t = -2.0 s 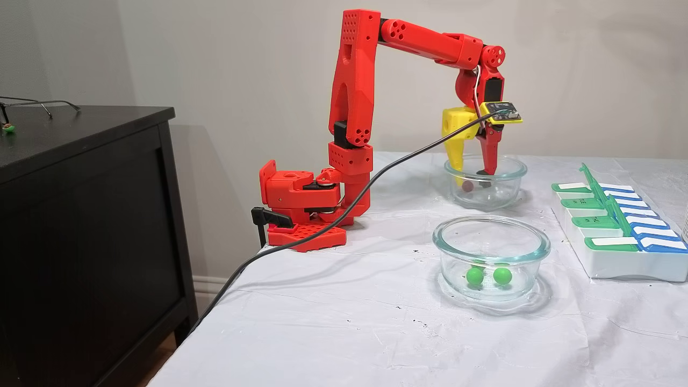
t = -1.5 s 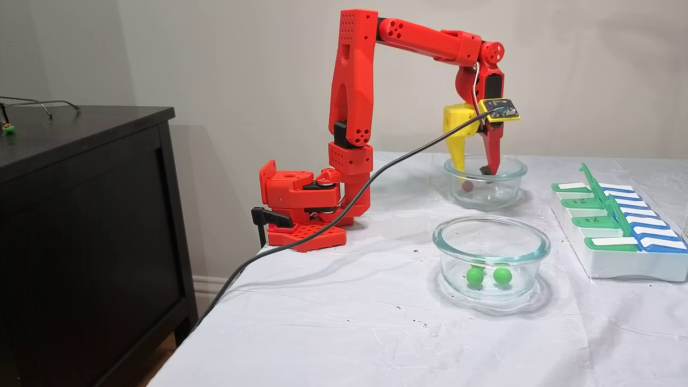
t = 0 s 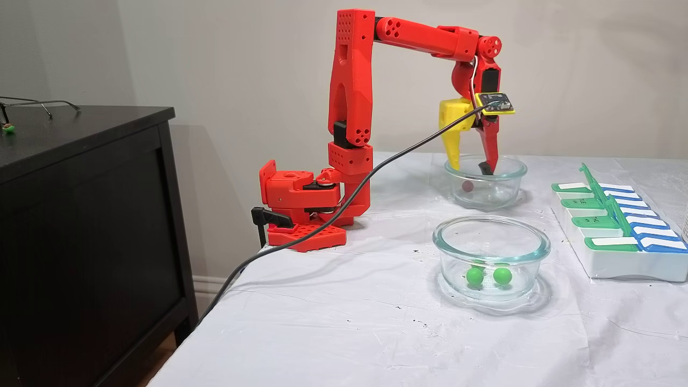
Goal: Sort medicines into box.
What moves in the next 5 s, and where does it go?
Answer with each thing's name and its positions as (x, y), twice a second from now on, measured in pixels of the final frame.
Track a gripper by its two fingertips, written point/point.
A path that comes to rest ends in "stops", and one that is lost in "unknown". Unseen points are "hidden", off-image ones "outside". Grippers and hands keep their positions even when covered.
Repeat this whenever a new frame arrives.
yellow and red gripper: (456, 171)/(487, 174) (456, 173)/(486, 175) (457, 173)/(485, 173) (460, 171)/(486, 168) (462, 185)/(486, 181) (460, 188)/(484, 186) (455, 188)/(477, 187) (453, 190)/(475, 189) stops

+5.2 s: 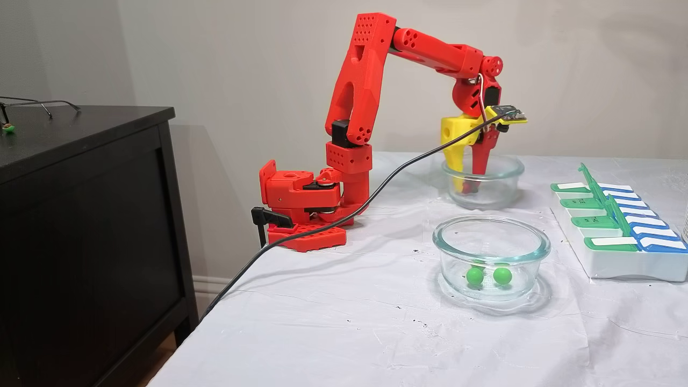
red ball: (466, 187) (492, 149) (521, 145) (554, 163) (579, 182) (579, 203) (581, 216) (598, 217) (605, 219) hidden hidden
yellow and red gripper: (459, 191)/(472, 190) (485, 155)/(499, 153) (515, 152)/(530, 148) (546, 171)/(563, 164) (571, 191)/(589, 182) (571, 212)/(589, 204) (573, 225)/(590, 217) (590, 225)/(607, 218) (598, 229)/(616, 220) (598, 232)/(621, 221) (565, 212)/(579, 206)

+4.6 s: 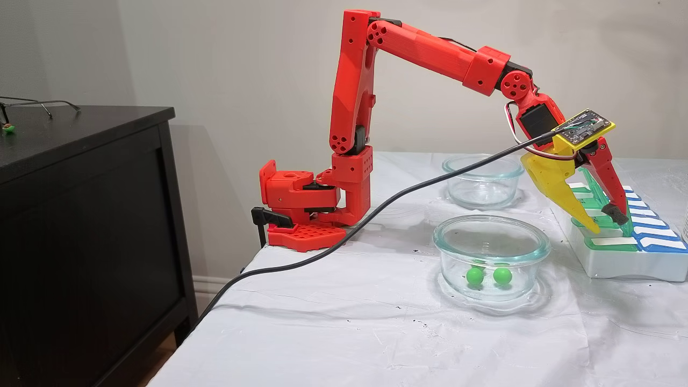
yellow and red gripper: (598, 232)/(621, 221) (557, 206)/(569, 202) (500, 200)/(511, 199) (461, 224)/(484, 224) (456, 233)/(483, 232) (464, 241)/(496, 236) (467, 252)/(498, 248) (466, 260)/(495, 255) (466, 261)/(493, 257) (466, 266)/(492, 261) (467, 269)/(490, 263)

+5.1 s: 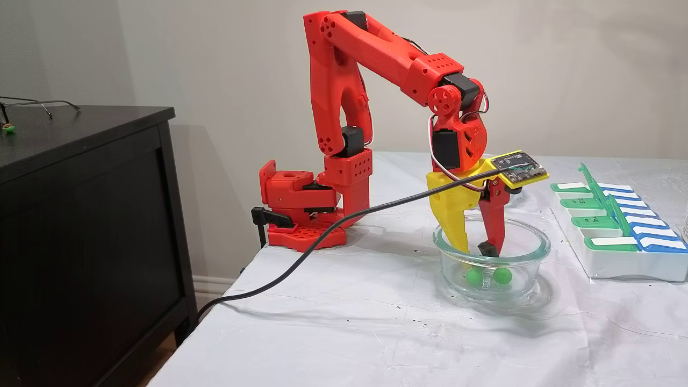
green ball: (477, 262) (477, 262) (477, 262) (480, 249) (487, 215) (521, 176) (550, 176) (563, 177) (560, 184) (555, 192) (553, 190)
yellow and red gripper: (467, 269)/(489, 263) (467, 269)/(488, 263) (467, 270)/(486, 264) (470, 258)/(488, 251) (478, 224)/(496, 216) (512, 185)/(529, 175) (541, 183)/(558, 174) (555, 185)/(571, 175) (552, 191)/(568, 182) (547, 198)/(563, 189) (546, 197)/(562, 189)

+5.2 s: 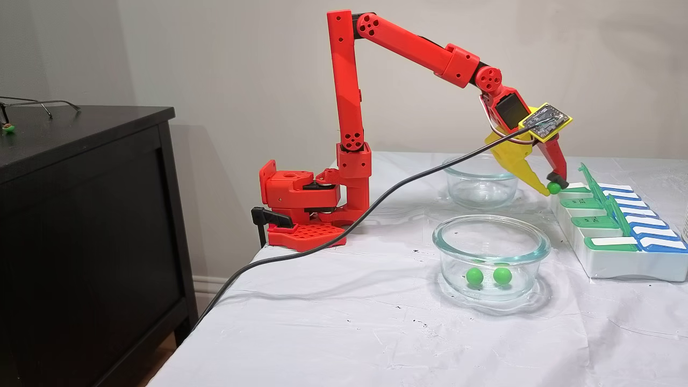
green ball: (554, 187) (564, 181) (574, 172) (574, 179) hidden hidden hidden hidden hidden hidden hidden
yellow and red gripper: (546, 195)/(562, 186) (557, 189)/(573, 179) (568, 180)/(582, 170) (567, 188)/(581, 176) (563, 197)/(581, 183) (549, 184)/(565, 173) (525, 163)/(533, 159) (488, 178)/(498, 174) (469, 215)/(478, 211) (459, 240)/(468, 235) (474, 259)/(483, 253)

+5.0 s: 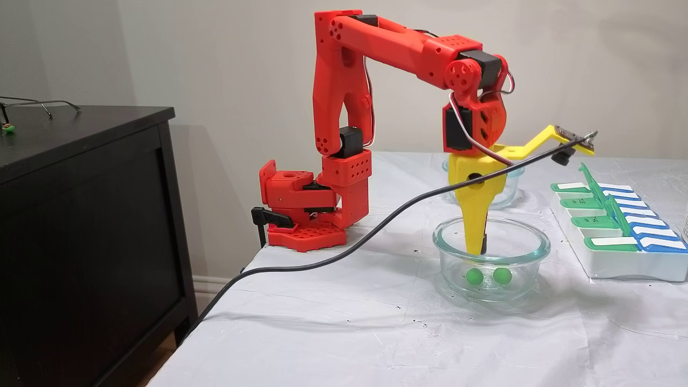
green ball: (474, 276) (474, 276) (474, 276) (474, 276) (476, 276) (478, 275) (502, 218) (545, 189) (565, 196) (579, 210) hidden
yellow and red gripper: (474, 259)/(483, 253) (471, 274)/(479, 264) (467, 281)/(477, 270) (473, 288)/(481, 274) (478, 288)/(484, 276) (479, 287)/(485, 276) (499, 229)/(511, 224) (539, 198)/(554, 193) (558, 202)/(575, 196) (570, 212)/(589, 205) (575, 216)/(598, 209)

